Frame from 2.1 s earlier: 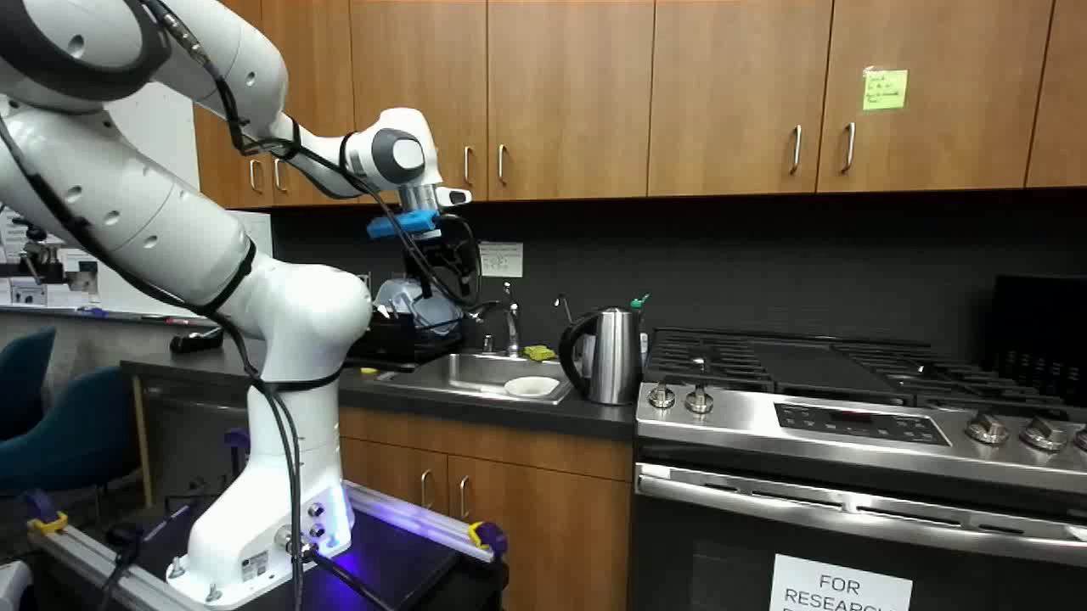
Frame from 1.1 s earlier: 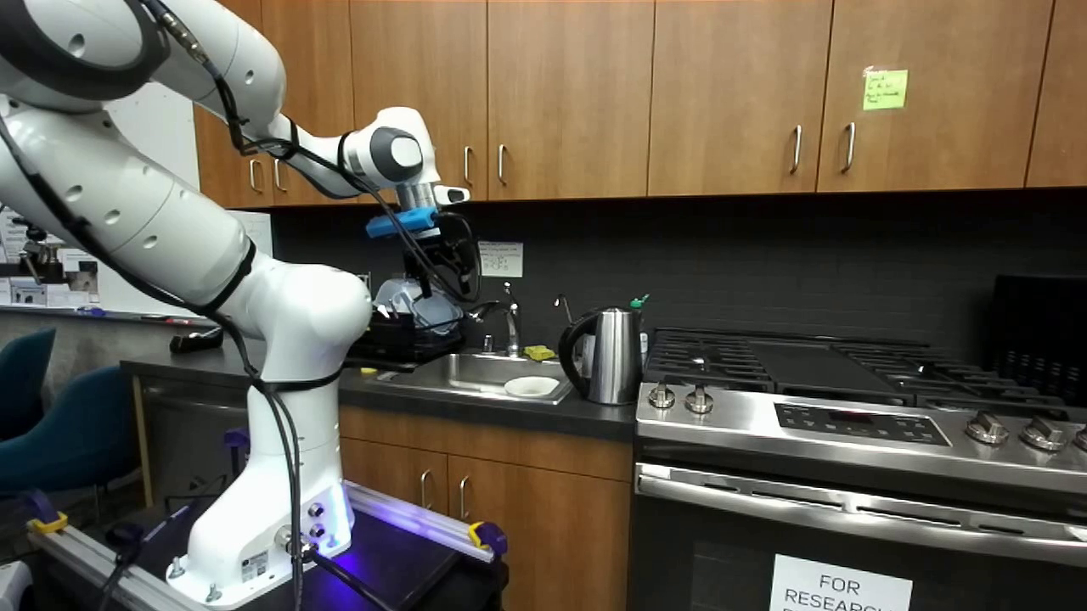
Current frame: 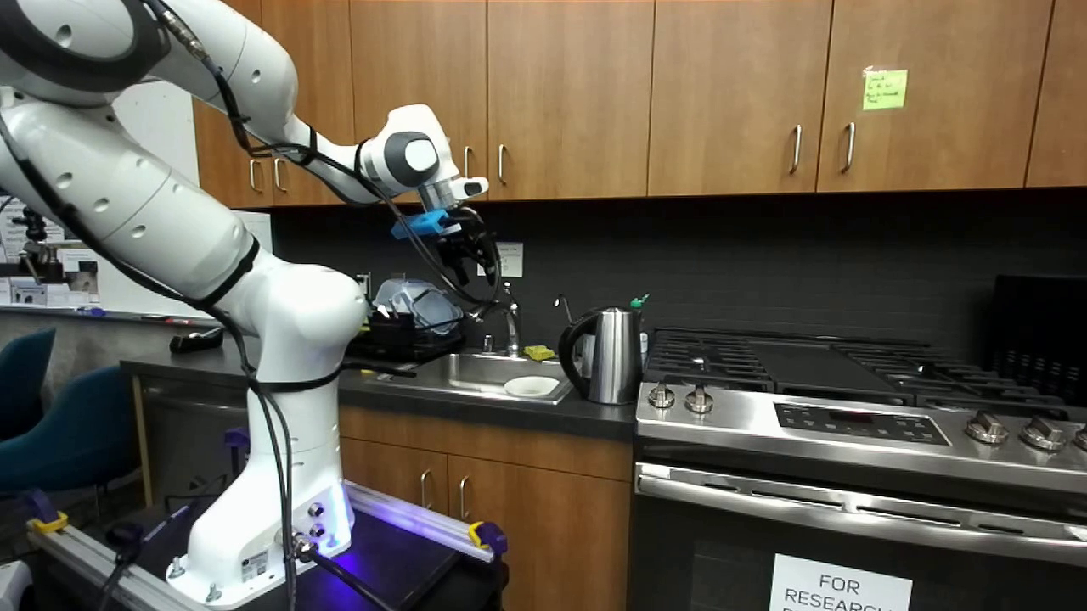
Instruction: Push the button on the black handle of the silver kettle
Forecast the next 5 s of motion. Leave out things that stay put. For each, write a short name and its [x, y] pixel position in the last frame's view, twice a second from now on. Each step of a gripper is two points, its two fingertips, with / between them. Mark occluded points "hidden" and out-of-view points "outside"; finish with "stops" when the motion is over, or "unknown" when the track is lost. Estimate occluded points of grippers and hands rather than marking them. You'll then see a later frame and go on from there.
gripper: [494, 283]/[467, 284] [497, 291]/[486, 289] [500, 296]/[500, 296] [519, 299]/[519, 299] [534, 293]/[534, 293] [534, 291]/[534, 291] [532, 296]/[530, 295] [468, 298]/[461, 299] [448, 293]/[449, 295] [458, 290]/[460, 290] [458, 290]/[460, 290]

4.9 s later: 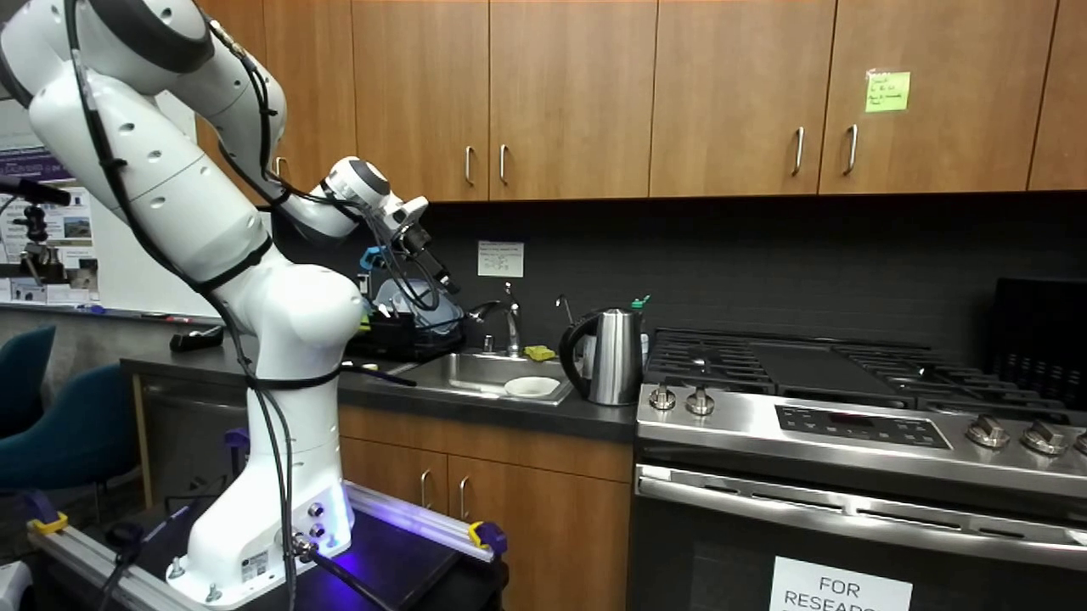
gripper: [457, 290]/[459, 290] [479, 286]/[480, 285] [510, 294]/[509, 292] [534, 296]/[534, 296] [543, 298]/[543, 298] [551, 316]/[551, 316] [559, 319]/[559, 319] [560, 325]/[560, 325] [568, 317]/[568, 317] stops

